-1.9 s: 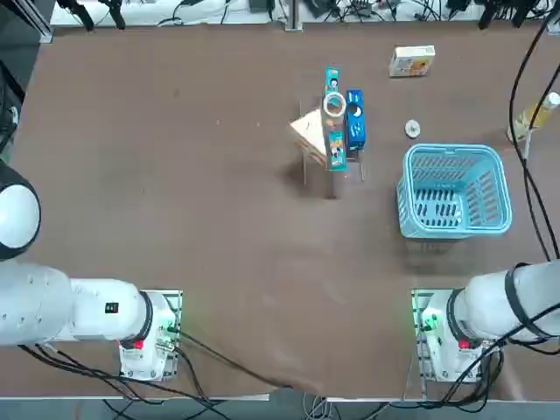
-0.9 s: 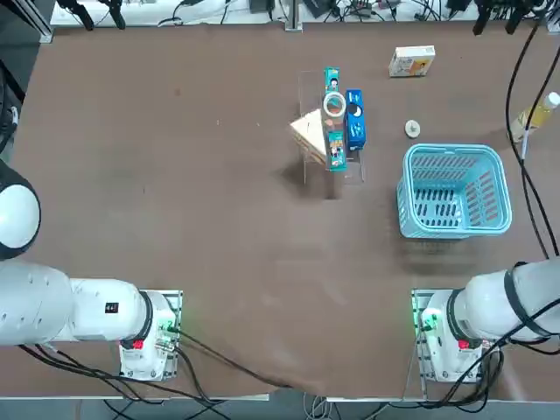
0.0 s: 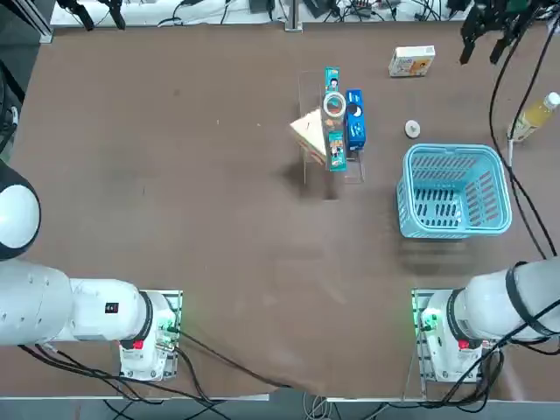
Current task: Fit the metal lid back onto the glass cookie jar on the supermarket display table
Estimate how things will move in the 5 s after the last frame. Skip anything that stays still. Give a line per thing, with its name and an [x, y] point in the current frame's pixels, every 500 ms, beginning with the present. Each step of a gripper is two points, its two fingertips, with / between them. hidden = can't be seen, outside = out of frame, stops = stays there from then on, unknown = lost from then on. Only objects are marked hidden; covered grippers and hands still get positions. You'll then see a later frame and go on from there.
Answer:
right gripper: [463, 63]/[493, 63] [446, 81]/[473, 81] [429, 105]/[453, 105] [419, 121]/[441, 121] [413, 129]/[434, 129] [409, 133]/[430, 133] [408, 132]/[428, 131] [407, 130]/[426, 129] [407, 129]/[423, 128] stops

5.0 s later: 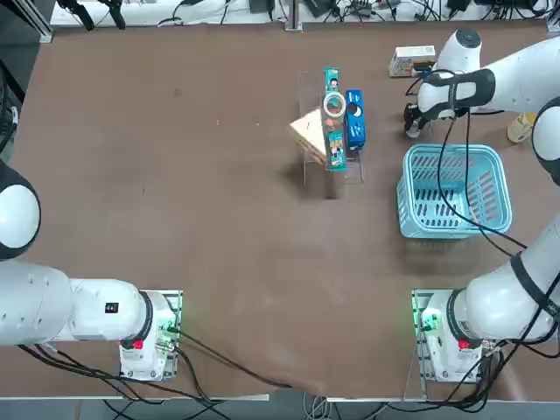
small round metal lid: [412, 129] [412, 129] [413, 125] [411, 111] [394, 102] [366, 103] [348, 105] [339, 105] [337, 104] stops
right gripper: [406, 130]/[420, 129] [408, 130]/[419, 129] [409, 127]/[419, 126] [407, 113]/[416, 112] [388, 102]/[399, 101] [360, 102]/[371, 103] [342, 104]/[353, 105] [334, 103]/[344, 105] stops

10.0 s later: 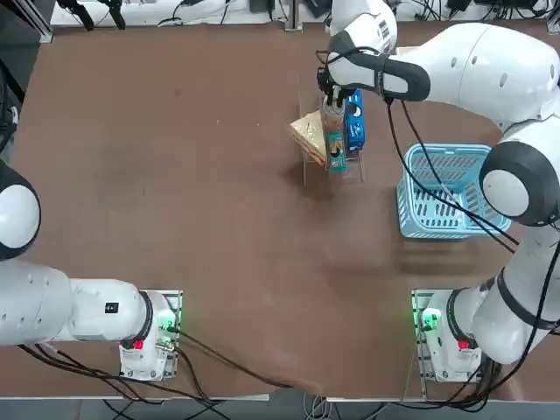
right gripper: [329, 105]/[339, 107] [329, 105]/[339, 107] [329, 105]/[339, 107] [327, 105]/[340, 107] [326, 103]/[342, 106] [328, 95]/[346, 98] [336, 84]/[354, 88] [377, 60]/[401, 61] [428, 38]/[458, 35] [448, 21]/[481, 19] [449, 19]/[482, 17]

